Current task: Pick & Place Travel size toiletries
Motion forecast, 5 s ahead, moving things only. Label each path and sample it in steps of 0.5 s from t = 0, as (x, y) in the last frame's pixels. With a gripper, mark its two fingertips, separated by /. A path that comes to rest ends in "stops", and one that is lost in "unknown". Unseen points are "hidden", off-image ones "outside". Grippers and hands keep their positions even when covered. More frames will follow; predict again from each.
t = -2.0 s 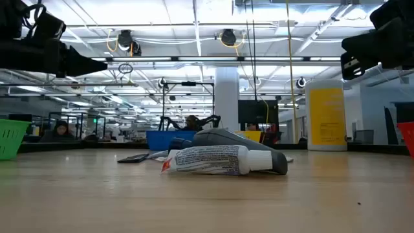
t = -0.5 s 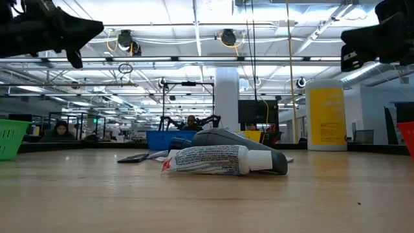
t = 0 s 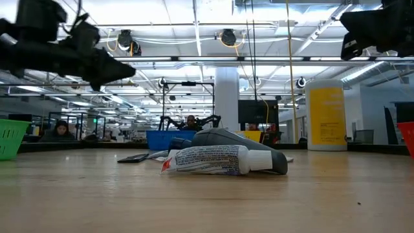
small white tube: (165, 155) (165, 155) (165, 155) (166, 146) (180, 113) hidden hidden hidden hidden hidden hidden
robot's left gripper: (139, 70)/(139, 70) (178, 88)/(175, 84) (181, 144)/(174, 146) (178, 155)/(175, 156) (181, 108)/(181, 108) (169, 128)/(169, 129) (173, 141)/(173, 143) (175, 129)/(174, 135) (190, 101)/(191, 98) (199, 103)/(201, 96) (179, 112)/(185, 108)
robot's right gripper: (342, 35)/(342, 35) (324, 57)/(324, 57) (313, 63)/(313, 63) (294, 75)/(294, 75) (262, 108)/(262, 108) (252, 101)/(252, 101) (249, 97)/(249, 97) (250, 105)/(251, 108) (249, 103)/(252, 110) (226, 133)/(232, 137) (234, 155)/(239, 155)

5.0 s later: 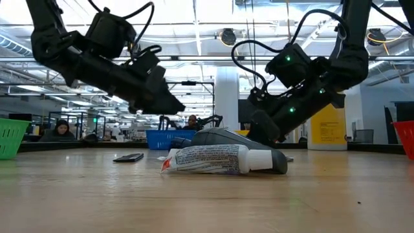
flat black comb: (129, 158) (129, 158) (129, 158) (129, 158) (129, 158) (129, 158) (129, 158) (129, 158) (129, 158) (129, 158) (120, 158)
robot's left gripper: (179, 112)/(185, 108) (170, 120)/(177, 118) (170, 120)/(177, 118) (170, 120)/(177, 118) (170, 120)/(177, 118) (170, 121)/(177, 117) (172, 121)/(178, 116) (186, 125)/(189, 121) (185, 128)/(180, 124) (152, 153)/(149, 151) (139, 158)/(134, 160)
robot's right gripper: (234, 155)/(239, 155) (233, 128)/(235, 129) (224, 120)/(225, 120) (222, 139)/(223, 139) (223, 141)/(225, 140) (225, 135)/(228, 134) (218, 90)/(220, 92) (242, 96)/(244, 100) (248, 105)/(251, 107) stops

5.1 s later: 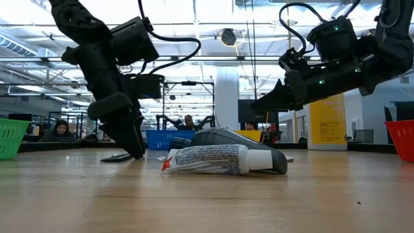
robot's left gripper: (140, 156)/(136, 160) (188, 123)/(192, 121) (204, 97)/(210, 92) (206, 93)/(213, 87) (207, 92)/(213, 85) (209, 94)/(213, 85) (228, 117)/(229, 115) (213, 133)/(213, 133) (214, 149)/(214, 149) (218, 162)/(218, 162) (222, 166)/(222, 166)
robot's right gripper: (249, 107)/(251, 109) (249, 106)/(250, 109) (268, 137)/(263, 138) (273, 147)/(267, 144) (262, 157)/(257, 150) (251, 119)/(253, 119) (261, 126)/(264, 136) (239, 134)/(243, 147) (238, 145)/(243, 157) (236, 132)/(241, 144) (240, 140)/(245, 152)

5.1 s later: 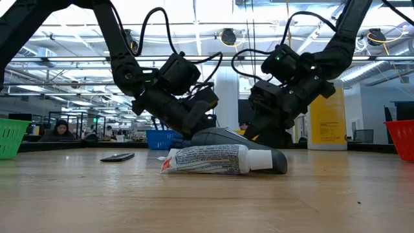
robot's left gripper: (223, 167)/(223, 167) (225, 165)/(226, 164) (226, 164)/(226, 164) (229, 160)/(229, 160) (231, 160)/(231, 160) (232, 158)/(232, 158) (234, 154)/(234, 153) (211, 74)/(211, 72) (193, 77)/(195, 75) (206, 96)/(208, 95) (206, 87)/(206, 87)
robot's right gripper: (240, 140)/(245, 152) (240, 140)/(244, 150) (241, 145)/(243, 151) (241, 148)/(242, 150) (241, 143)/(244, 151) (238, 142)/(241, 149) (237, 156)/(237, 157) (232, 129)/(232, 129) (224, 103)/(224, 103) (224, 103)/(224, 103) (227, 100)/(227, 102)

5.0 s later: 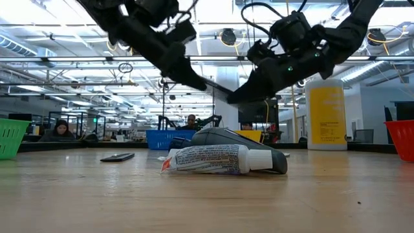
comb in clear wrapper: (217, 90) (146, 78) hidden hidden hidden hidden hidden hidden hidden hidden hidden
robot's left gripper: (206, 87)/(206, 87) (127, 64)/(127, 63) outside outside outside outside (134, 104)/(125, 101) (195, 43)/(191, 38) (164, 30)/(162, 27) (162, 23)/(160, 20) (162, 23)/(160, 20)
robot's right gripper: (227, 100)/(227, 102) (237, 79)/(236, 84) (236, 77)/(235, 83) (234, 66)/(232, 73) (234, 66)/(231, 73) (234, 66)/(232, 73) (235, 69)/(232, 76) (242, 84)/(239, 91) (244, 87)/(242, 96) (234, 75)/(231, 85) (238, 98)/(236, 104)

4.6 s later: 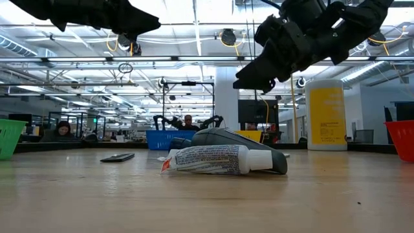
dark gray bottle: hidden hidden hidden hidden hidden (307, 99) (387, 88) hidden hidden hidden hidden
robot's right gripper: (235, 75)/(232, 84) (242, 101)/(240, 106) (244, 95)/(242, 105) (230, 143)/(235, 141) (232, 142)/(236, 141) (297, 88)/(299, 94) outside outside outside (337, 33)/(335, 53) (269, 65)/(268, 75)

